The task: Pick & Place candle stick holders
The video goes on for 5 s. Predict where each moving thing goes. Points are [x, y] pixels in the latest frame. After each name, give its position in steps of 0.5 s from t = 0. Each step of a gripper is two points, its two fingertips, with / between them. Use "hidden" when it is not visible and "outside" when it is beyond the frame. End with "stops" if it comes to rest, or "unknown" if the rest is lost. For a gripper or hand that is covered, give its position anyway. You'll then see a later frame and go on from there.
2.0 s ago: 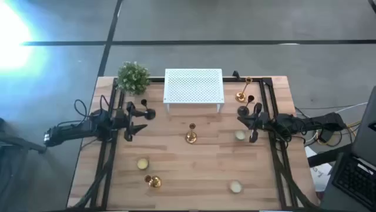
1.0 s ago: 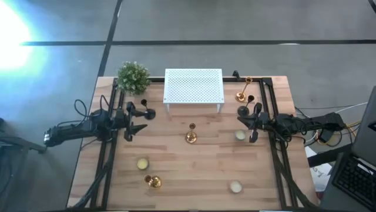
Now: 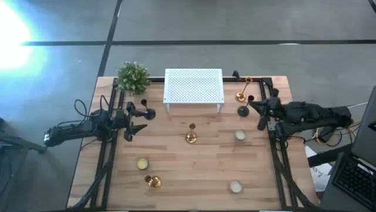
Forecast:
black candlestick holder: [246, 107] [246, 107] [246, 107] [246, 107] [246, 107] [246, 107] [245, 107] [244, 107] [244, 107] [243, 107] [239, 102]
robot's right gripper: [248, 104]/[248, 104] [245, 108]/[245, 108] [246, 111]/[246, 111] [247, 111]/[250, 109] [245, 108]/[251, 106] [243, 105]/[249, 103] [244, 104]/[245, 104] [243, 104]/[244, 103] [241, 104]/[246, 102] [243, 101]/[244, 101] [238, 96]/[238, 96]

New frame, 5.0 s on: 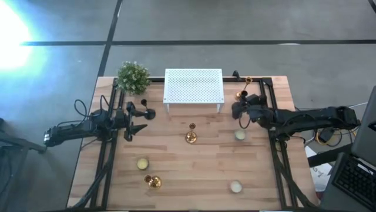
black candlestick holder: [239, 102] [235, 95] [217, 79] [202, 68] stops
robot's right gripper: [238, 96]/[238, 96] [233, 89]/[233, 89] [215, 73]/[215, 73] [199, 63]/[199, 63] [198, 59]/[198, 59] [198, 61]/[199, 61] [199, 62]/[199, 62] [199, 66]/[200, 64] [204, 66]/[208, 61] [226, 80]/[229, 76] [236, 102]/[238, 100]

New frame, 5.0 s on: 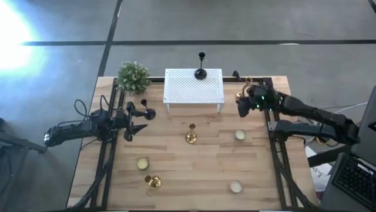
tall gold candlestick holder: [243, 91] [243, 91] [243, 91] [243, 91] [241, 88] [234, 82] [228, 77] [223, 73] [220, 72] [217, 72] [216, 71]
robot's right gripper: [236, 102]/[238, 100] [241, 96]/[243, 95] [240, 95]/[245, 94] [238, 90]/[244, 89] [240, 88]/[240, 88] [243, 77]/[243, 77] [229, 72]/[229, 72] [217, 70]/[217, 70] [213, 70]/[213, 69] stops

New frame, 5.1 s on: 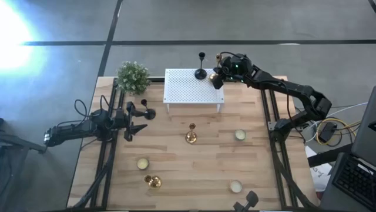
robot's right gripper: [214, 69]/[214, 69] [212, 70]/[212, 70] [212, 70]/[214, 68] [221, 77]/[226, 72] [229, 106]/[231, 101] [233, 128]/[234, 126] [233, 139]/[233, 139] [237, 133]/[237, 133] [237, 126]/[237, 126] [240, 114]/[240, 114] [240, 112]/[240, 112]

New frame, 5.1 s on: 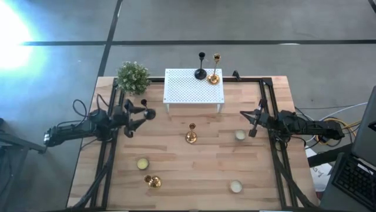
robot's left gripper: [146, 109]/[147, 118] [143, 103]/[145, 111] [149, 117]/[150, 126] [149, 118]/[152, 125] [147, 114]/[151, 121] [143, 108]/[149, 113] [142, 104]/[149, 110] [142, 103]/[149, 108] [144, 103]/[149, 108] [147, 105]/[147, 105] [147, 105]/[147, 105]

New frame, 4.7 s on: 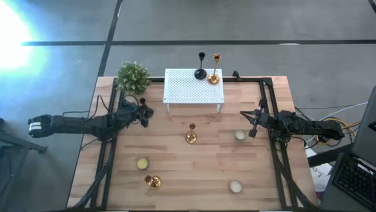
black candlestick holder: [146, 109] [148, 109] [149, 105] [151, 97] [160, 88] [170, 81] [177, 75] [185, 68] stops
robot's left gripper: [147, 105]/[147, 105] [147, 105]/[147, 105] [150, 102]/[150, 102] [149, 91]/[149, 91] [161, 84]/[161, 84] [172, 73]/[172, 73] [181, 67]/[181, 67] [185, 63]/[185, 63] stops

